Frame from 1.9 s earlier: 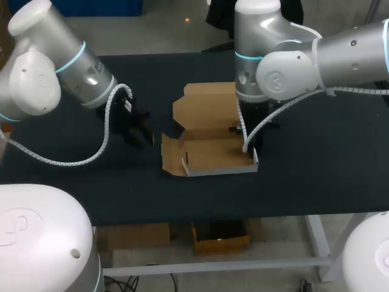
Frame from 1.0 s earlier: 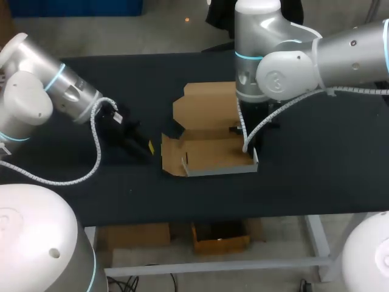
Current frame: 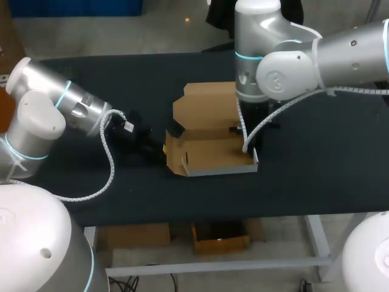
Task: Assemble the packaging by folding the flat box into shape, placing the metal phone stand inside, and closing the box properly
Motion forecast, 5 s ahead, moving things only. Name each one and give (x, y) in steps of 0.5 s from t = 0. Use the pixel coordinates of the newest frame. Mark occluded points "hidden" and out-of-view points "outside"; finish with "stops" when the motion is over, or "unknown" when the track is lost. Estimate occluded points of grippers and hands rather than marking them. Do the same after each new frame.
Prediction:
robot's left gripper: (162, 155) (171, 154) (178, 152) (183, 151) (185, 152) (188, 151) stops

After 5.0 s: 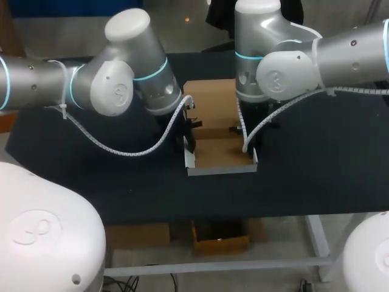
cardboard box: (218, 127) (218, 127) (218, 127) (218, 127) (218, 127) (218, 127) (212, 127) (208, 127) (206, 127) (204, 126) (203, 126)
robot's left gripper: (187, 148) (185, 150) (186, 152) (186, 152) (187, 152) (186, 152) (180, 151) (177, 151) (175, 151) (172, 150) (171, 150)
robot's right gripper: (256, 153) (256, 153) (256, 153) (256, 153) (255, 148) (255, 145) (266, 135) (284, 132) (299, 132) (301, 144) (313, 145)

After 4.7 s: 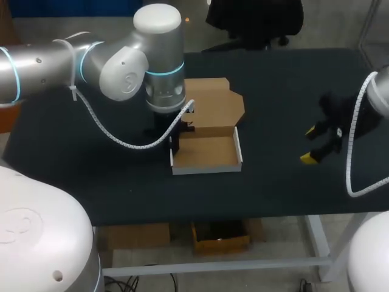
robot's left gripper: (171, 150) (170, 150) (169, 150) (169, 149) (170, 149) (170, 149) (174, 149) (168, 149) (169, 151) (166, 149) (153, 150)

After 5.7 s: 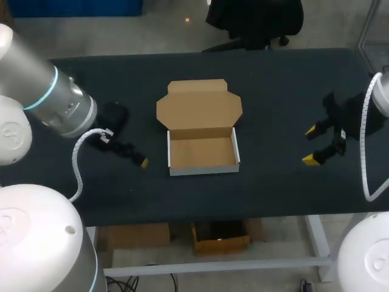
robot's left gripper: (131, 155) (116, 151) (104, 144) (90, 136) (91, 131) (92, 129) (89, 128) (88, 121) (86, 118) stops
robot's right gripper: (310, 146) (314, 145) (340, 143) (359, 134) (362, 126) (364, 126) (362, 121) (360, 115) (362, 112) stops

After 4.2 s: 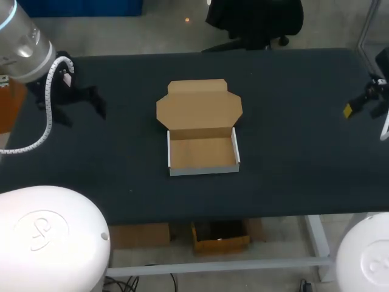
robot's left gripper: (85, 117) (85, 117) (85, 116) (85, 111) (86, 110) (85, 110) (86, 110) (85, 111) (86, 110) (88, 108) (89, 101)
robot's right gripper: (364, 112) (364, 113) (363, 110) (360, 103) stops

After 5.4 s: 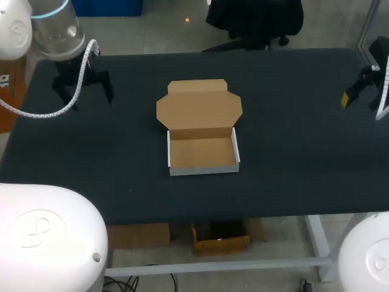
robot's left gripper: (91, 101) (79, 103) (73, 104) (68, 106) (66, 105) (66, 104) (66, 103) (66, 102) stops

